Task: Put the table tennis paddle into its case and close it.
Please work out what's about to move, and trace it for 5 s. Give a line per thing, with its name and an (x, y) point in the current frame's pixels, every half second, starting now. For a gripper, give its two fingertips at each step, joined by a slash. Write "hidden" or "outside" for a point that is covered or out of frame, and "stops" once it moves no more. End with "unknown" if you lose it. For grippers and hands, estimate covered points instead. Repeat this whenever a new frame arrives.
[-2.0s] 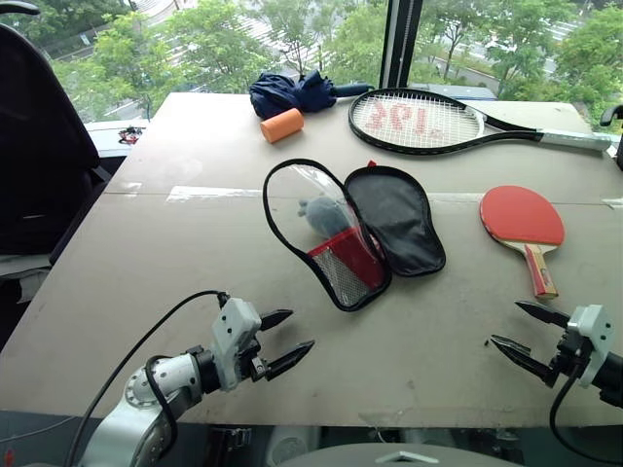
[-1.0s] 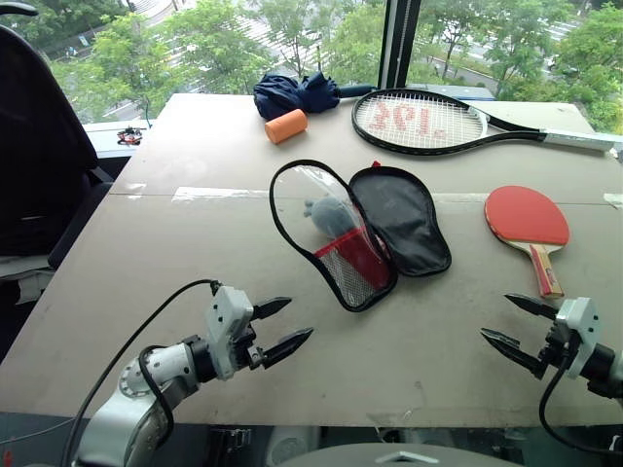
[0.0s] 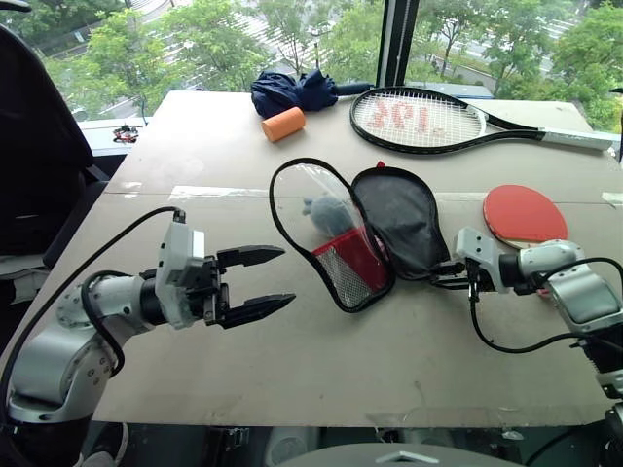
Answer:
red table tennis paddle: (525, 232) (525, 232) (525, 232) (525, 232) (525, 232) (417, 209) (410, 221) (421, 229) (430, 236) (440, 244) (415, 225)
red and black paddle case: (359, 233) (357, 257) (356, 255) (360, 250) (358, 251) (358, 251) (375, 238) (379, 235) (383, 240) (389, 247) (362, 248)
grey-blue plush zipper charm: (327, 215) (331, 217) (332, 215) (334, 213) (331, 214) (332, 214) (338, 207) (338, 205) (341, 206) (346, 207) (330, 211)
left gripper: (285, 251)/(296, 296) (296, 256)/(306, 305) (296, 237)/(308, 283) (285, 202)/(302, 244) (280, 196)/(295, 238) (276, 197)/(291, 238) (274, 196)/(288, 238) (276, 196)/(289, 237) stops
right gripper: (429, 270)/(429, 281) (422, 315)/(421, 323) (463, 298)/(453, 305) (541, 263)/(516, 268) (531, 273)/(528, 277) (458, 262)/(449, 269) (434, 273)/(428, 277) (435, 281)/(430, 285) (449, 285)/(443, 290) (474, 292)/(468, 298) (440, 275)/(435, 279)

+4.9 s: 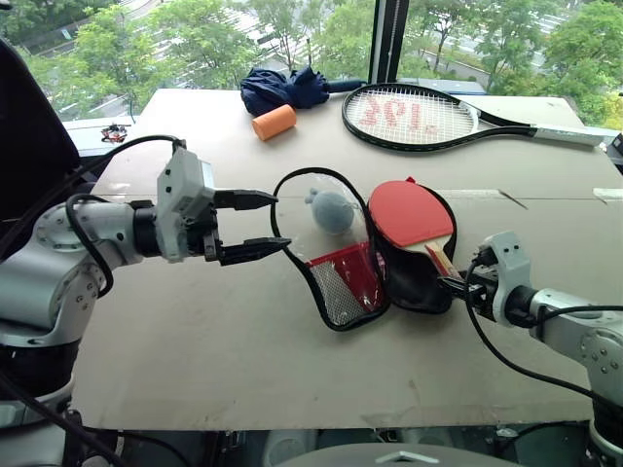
red table tennis paddle: (415, 226) (415, 223) (409, 229) (409, 233) stops
red and black paddle case: (364, 248) (357, 249) (358, 249) (362, 247) (362, 247) (376, 246) (391, 245) (406, 244) stops
left gripper: (278, 199)/(292, 240) (279, 201)/(292, 242) (280, 201)/(293, 243) (279, 202)/(292, 244) (260, 218)/(274, 252) (302, 202)/(317, 236) (344, 185)/(359, 219) (365, 175)/(380, 208) (312, 186)/(332, 211) (306, 195)/(325, 217) (315, 197)/(331, 225)
right gripper: (443, 275)/(437, 279) (431, 274)/(426, 278) (422, 277)/(417, 281) (438, 270)/(408, 280) (480, 257)/(445, 281) (499, 256)/(466, 286) (517, 255)/(488, 291) (531, 252)/(503, 293) (471, 238)/(443, 278) (449, 237)/(418, 261) (449, 252)/(420, 259)

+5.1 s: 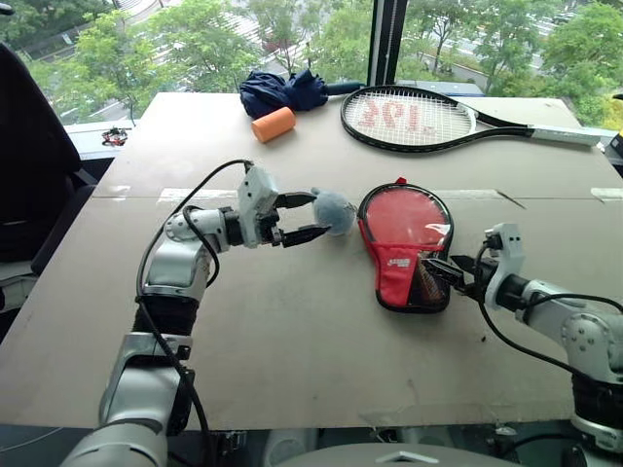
red table tennis paddle: (409, 235) (403, 239) (389, 248) (382, 256) (384, 256) (381, 256) (381, 256) (381, 256) (381, 256) (389, 258) (395, 260)
red and black paddle case: (406, 244) (403, 247) (389, 257) (380, 267) (382, 267) (378, 267) (377, 267) (377, 267) (378, 267) (386, 269) (393, 271)
grey-blue plush zipper charm: (333, 211) (330, 212) (322, 213) (313, 214) (316, 214) (313, 214) (312, 208) (316, 182) (340, 167) (386, 170) (422, 170)
left gripper: (317, 197)/(332, 227) (315, 210)/(320, 248) (313, 207)/(319, 246) (306, 210)/(312, 249) (269, 191)/(285, 217) (297, 202)/(312, 225) (309, 212)/(313, 215) (314, 187)/(319, 190) (342, 169)/(347, 174) (387, 174)/(391, 180) (421, 175)/(427, 185)
right gripper: (450, 256)/(422, 260) (425, 259)/(418, 263) (422, 268)/(412, 273) (442, 270)/(422, 278) (391, 251)/(375, 280) (384, 259)/(367, 284) (382, 257)/(366, 283) (382, 258)/(365, 284) stops

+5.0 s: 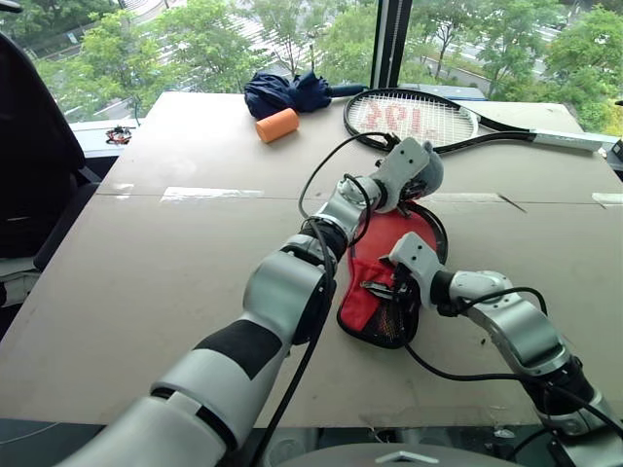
grey-blue plush zipper charm: (422, 170) (428, 171) (422, 166) (422, 166) (418, 166) (418, 168) (430, 165) (462, 188) (474, 236) (466, 300) (448, 387)
left gripper: (421, 175)/(427, 185) (409, 136)/(427, 154) (391, 214)/(404, 238) (394, 226)/(408, 248) (394, 226)/(408, 247) (393, 225)/(407, 247) (393, 225)/(408, 246) (394, 224)/(409, 244) stops
right gripper: (379, 259)/(360, 284) (384, 267)/(367, 292) (453, 232)/(433, 256) (435, 153)/(416, 166) (426, 154)/(412, 162) (421, 158)/(417, 163) (438, 161)/(434, 166) (470, 183)/(466, 188) (478, 234)/(473, 239) (465, 303)/(459, 311) (458, 398)/(449, 416)

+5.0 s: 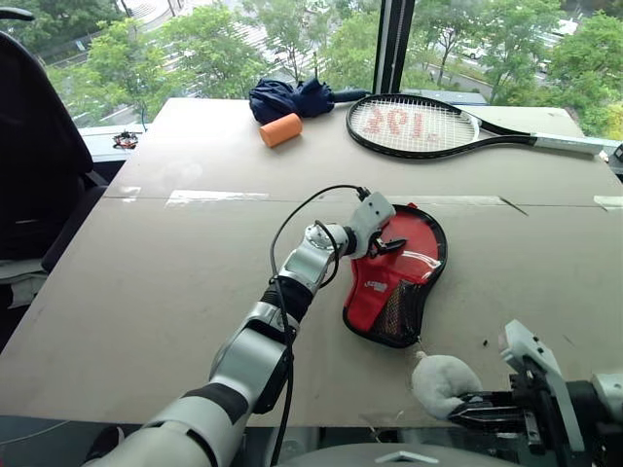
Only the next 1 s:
grey-blue plush zipper charm: (448, 387) (454, 374) (471, 327)
left gripper: (392, 220)/(407, 240) (390, 219)/(405, 239) (338, 221)/(354, 242)
right gripper: (458, 398)/(449, 416) (463, 374)/(455, 400) (514, 278)/(493, 311)

